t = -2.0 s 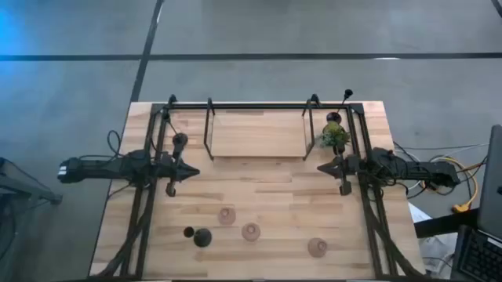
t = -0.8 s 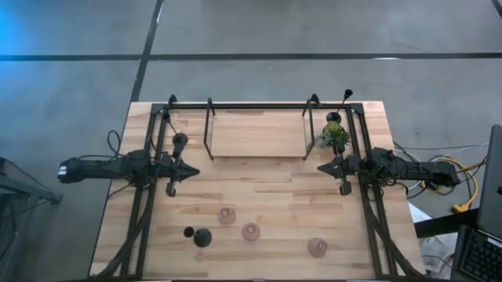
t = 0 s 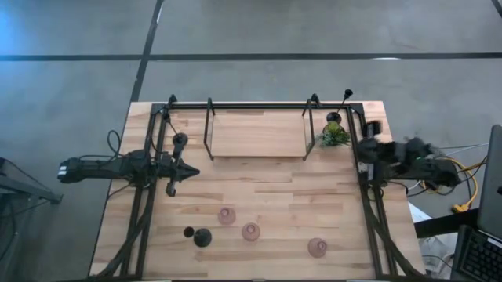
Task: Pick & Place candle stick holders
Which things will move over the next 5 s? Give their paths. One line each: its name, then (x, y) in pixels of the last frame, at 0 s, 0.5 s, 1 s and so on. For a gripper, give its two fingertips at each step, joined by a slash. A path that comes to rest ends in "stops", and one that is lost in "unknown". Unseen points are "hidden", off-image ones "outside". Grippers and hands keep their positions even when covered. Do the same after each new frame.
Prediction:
robot's right gripper: (355, 144)/(355, 144) (337, 116)/(337, 116) (341, 111)/(341, 111) (350, 116)/(350, 116) (352, 113)/(352, 113) (351, 114)/(352, 114) (347, 113)/(356, 113) (342, 112)/(354, 112) (331, 113)/(340, 112) (337, 105)/(347, 104) (327, 80)/(336, 73)

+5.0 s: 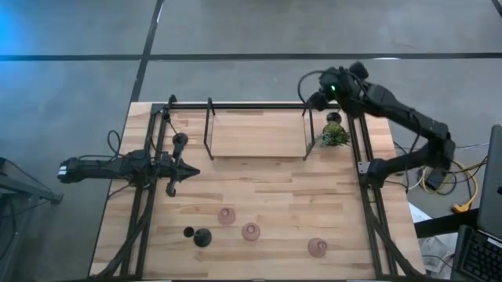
black candlestick holder: (339, 108) (339, 108) (339, 108) (339, 108) (336, 107) (320, 101) (305, 95) (292, 93) (292, 106) (292, 112) (291, 113)
robot's right gripper: (327, 80)/(336, 73) (337, 89)/(344, 83) (343, 99)/(350, 93) (340, 100)/(345, 96) (343, 102)/(344, 101) (352, 77)/(352, 77) (328, 73)/(328, 73) (302, 90)/(302, 89) (297, 103)/(297, 103) (299, 108)/(299, 108) (298, 108)/(298, 108)

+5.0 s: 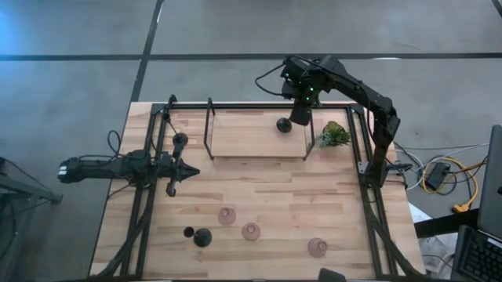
robot's right gripper: (298, 108)/(298, 108) (297, 110)/(297, 110) (298, 112)/(298, 112) (298, 114)/(299, 110) (293, 113)/(295, 105) (290, 116)/(293, 105) (288, 113)/(291, 101) (287, 121)/(288, 110) (296, 150)/(295, 142) (306, 177)/(306, 174) (312, 186)/(312, 186)

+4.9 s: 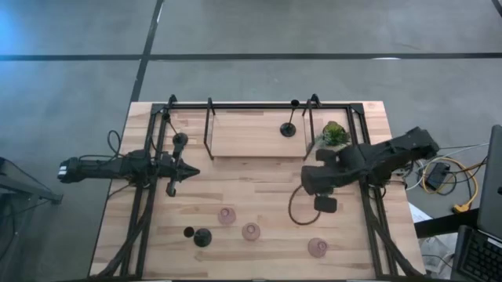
robot's left gripper: (201, 173)/(201, 173) (201, 173)/(201, 174) (200, 172)/(200, 172) (185, 143)/(186, 143) (172, 127)/(173, 129) (175, 123)/(178, 130) (167, 125)/(174, 127) (174, 133)/(181, 134) (172, 133)/(179, 133) (170, 128)/(177, 128) (171, 126)/(174, 126)
robot's right gripper: (315, 186)/(315, 184) (317, 170)/(317, 170) (322, 161)/(322, 161) (321, 160)/(321, 160) (320, 154)/(320, 154) stops

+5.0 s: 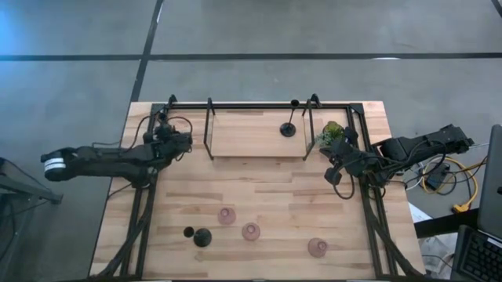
black candlestick holder: (172, 129) (177, 123) (195, 93) (232, 103) (236, 109) (241, 116) (241, 118) (238, 118) (235, 118) stops
robot's left gripper: (171, 126)/(174, 126) (184, 116)/(184, 116) (199, 88)/(199, 88) (237, 100)/(237, 100) (238, 99)/(238, 99) (243, 111)/(243, 111) (246, 115)/(246, 115) (240, 114)/(240, 114) (235, 113)/(235, 113) stops

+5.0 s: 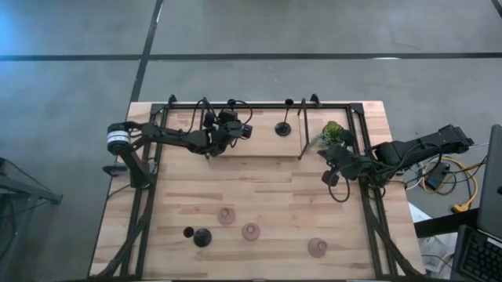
robot's left gripper: (234, 112)/(236, 112) (235, 109)/(237, 110) (233, 108)/(235, 108) (232, 107)/(236, 109) (229, 105)/(237, 110) (224, 103)/(232, 108) (224, 102)/(232, 106) (223, 98)/(231, 103) stops

